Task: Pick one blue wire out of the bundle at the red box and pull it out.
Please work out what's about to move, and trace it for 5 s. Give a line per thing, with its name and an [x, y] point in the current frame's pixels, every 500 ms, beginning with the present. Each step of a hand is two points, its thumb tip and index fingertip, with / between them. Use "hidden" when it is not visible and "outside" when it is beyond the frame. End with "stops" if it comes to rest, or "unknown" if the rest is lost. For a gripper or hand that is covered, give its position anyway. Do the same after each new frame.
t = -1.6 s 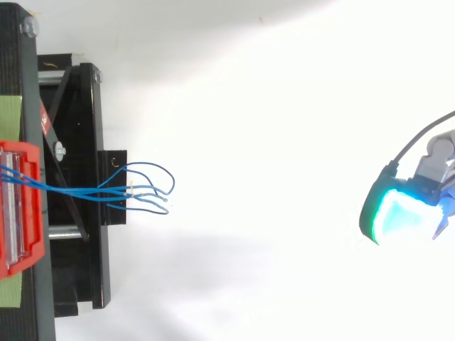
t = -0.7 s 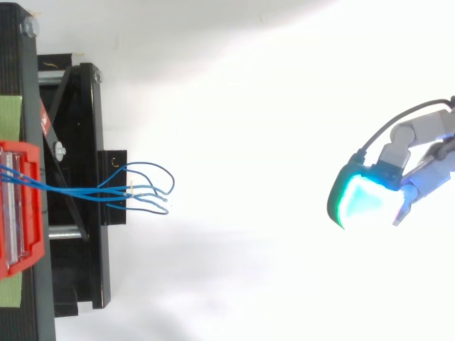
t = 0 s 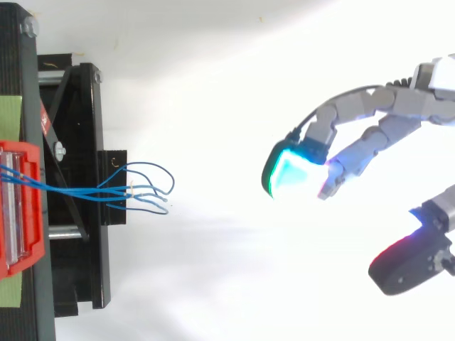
robot hand: [370, 259]/[287, 206] [330, 236]/[262, 180] [291, 213]/[238, 154] [288, 206]/[239, 149] [289, 199]/[242, 145] [282, 194]/[240, 142] [244, 180]/[209, 133] [195, 167]/[166, 123] [157, 180]/[135, 138] [148, 194]/[127, 155] [138, 209]/[119, 172]

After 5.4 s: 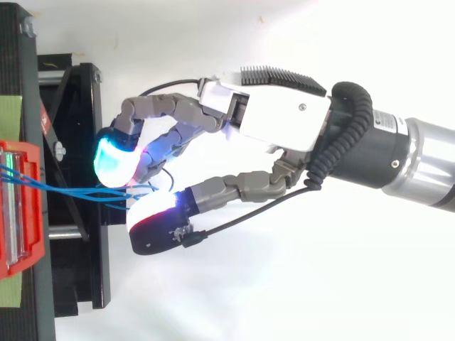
blue wire: [107, 188] [107, 188] [107, 188] [107, 189] [105, 233] [109, 227] [125, 224] [141, 221] [156, 216] [170, 208] [183, 202]
blue wire: [100, 190] [100, 190] [100, 190] [100, 193] [98, 237] [103, 232] [115, 225] [128, 218] [139, 214] [150, 211] [150, 208]
blue wire: [101, 198] [101, 198] [101, 198] [101, 200] [98, 241] [102, 236] [113, 233] [123, 230] [134, 226] [146, 220] [148, 215]
robot hand: [130, 217]/[114, 185] [127, 214]/[112, 194] [125, 196]/[114, 193] [125, 192]/[114, 195] [124, 270]/[104, 250] [134, 256]/[124, 248] [178, 264]/[165, 258] [221, 273]/[207, 267] [257, 274]/[242, 269] [281, 264]/[268, 260] [305, 257]/[292, 253]

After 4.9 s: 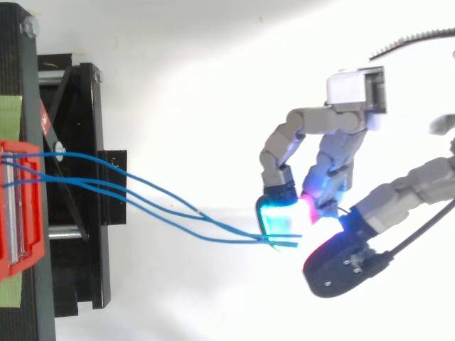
blue wire: [181, 202] [189, 203] [197, 204] [203, 206] [208, 209] [207, 206] [186, 195] [178, 195] stops
blue wire: [158, 209] [121, 206] [84, 202] [80, 199] [85, 196] [90, 192] [86, 187] [85, 183] stops
blue wire: [155, 215] [118, 213] [81, 211] [74, 213] [76, 214] [80, 212] [78, 213] [79, 206] stops
robot hand: [300, 256]/[288, 253] [324, 260]/[308, 255] [349, 265]/[327, 258] [350, 265]/[334, 261] [347, 264]/[338, 264] [333, 263]/[329, 263] [282, 256]/[282, 255] [265, 251]/[266, 249] [260, 249]/[261, 246] stops

